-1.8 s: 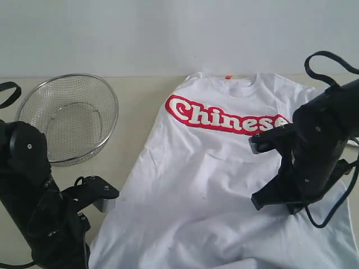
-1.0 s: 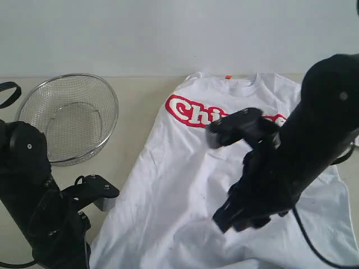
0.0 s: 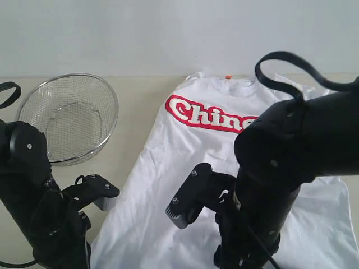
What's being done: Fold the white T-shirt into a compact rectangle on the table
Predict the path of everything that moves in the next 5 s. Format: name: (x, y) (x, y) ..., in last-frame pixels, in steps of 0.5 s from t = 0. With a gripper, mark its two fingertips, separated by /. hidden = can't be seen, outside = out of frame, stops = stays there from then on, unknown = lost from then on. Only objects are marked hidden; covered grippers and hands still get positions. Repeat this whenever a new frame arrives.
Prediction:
robot's left gripper: outside outside outside outside outside outside outside outside (110, 242)/(111, 244) (119, 255)/(120, 257) (115, 259)/(117, 261)
robot's right gripper: outside/(242, 249) outside/(238, 252) outside/(232, 261) outside/(234, 256) outside/(241, 267) outside outside (268, 223)/(268, 222) (334, 219)/(335, 219) (331, 236)/(332, 236) (344, 229)/(344, 228)

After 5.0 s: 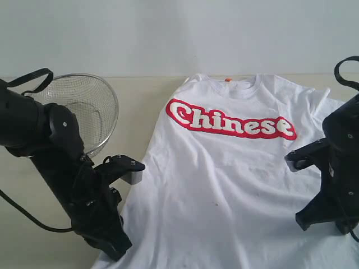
robot's left gripper: (115, 259)/(117, 261) (105, 229)/(107, 231) (130, 237)/(131, 239) (135, 263)/(136, 265) (135, 262)/(136, 264) (135, 262)/(136, 264) (134, 262)/(135, 264) stops
robot's right gripper: (344, 229)/(344, 228) (335, 200)/(335, 200) outside outside outside outside outside outside outside outside outside

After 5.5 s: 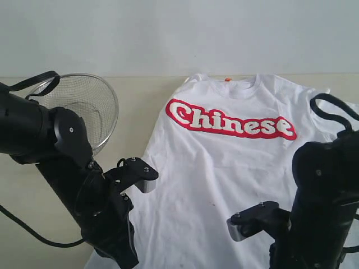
wire mesh basket: (67, 119) (67, 119) (67, 119) (67, 119) (67, 119) (67, 119) (67, 119) (73, 116) (77, 114) stops
robot's left gripper: (132, 262)/(133, 264) (132, 262)/(133, 264) (132, 262)/(133, 264) (127, 232)/(128, 234) (145, 98)/(163, 102) (167, 93)/(179, 95) (149, 84)/(162, 85) (152, 108)/(165, 110) (160, 109)/(172, 111) (193, 101)/(204, 102) (222, 109)/(233, 112)
robot's right gripper: outside outside outside outside (212, 206)/(239, 195) (214, 209)/(241, 196) (214, 218)/(239, 205) (212, 219)/(237, 206) stops

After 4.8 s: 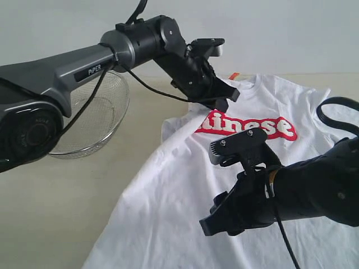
robot's left gripper: (218, 108)/(229, 111) (203, 106)/(214, 110) (157, 115)/(174, 119) (162, 118)/(181, 122) (172, 107)/(174, 108) (201, 107)/(203, 107) (224, 129)/(226, 130) (221, 133)/(242, 141) (218, 133)/(248, 145) (221, 118)/(252, 131) (174, 101)/(202, 116)
robot's right gripper: (211, 217)/(236, 204) (212, 219)/(237, 205) (212, 219)/(237, 205) (212, 219)/(237, 205) (212, 219)/(237, 205) (212, 219)/(237, 205) (212, 219)/(237, 205) (229, 186)/(241, 181) (263, 165)/(263, 165) stops

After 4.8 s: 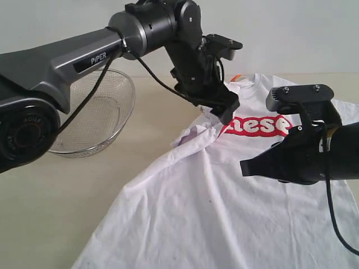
white T-shirt: (242, 188) (242, 188) (242, 188) (243, 188) (243, 188) (243, 188) (242, 187) (241, 185) (237, 182) (233, 180) (232, 180)
robot's left gripper: (199, 104)/(227, 122) (165, 101)/(194, 103) (178, 127)/(205, 128) (185, 130)/(206, 131) (193, 139)/(212, 140) (189, 130)/(203, 131) (197, 132)/(199, 132) (186, 112)/(188, 112) (162, 99)/(163, 100) (137, 89)/(139, 89) (128, 98)/(131, 99)
robot's right gripper: (263, 165)/(263, 165) (263, 165)/(264, 165) (263, 165)/(264, 165) (263, 165)/(264, 165) (263, 165)/(263, 165) (263, 165)/(263, 165) (263, 165)/(263, 165) (263, 172)/(263, 172) stops

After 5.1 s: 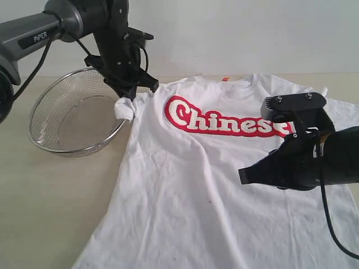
wire mesh basket: (80, 112) (78, 113) (78, 113) (78, 113) (78, 113) (78, 113) (75, 113) (68, 114) (51, 114) (50, 116) (50, 117)
robot's left gripper: (124, 96)/(132, 100) (103, 87)/(122, 93) (45, 95)/(67, 100) (29, 113)/(51, 112) (29, 104)/(51, 103) (27, 104)/(48, 105) (38, 126)/(56, 125) (38, 130)/(49, 129) (6, 125)/(15, 124) outside/(26, 122) (20, 79)/(44, 73)

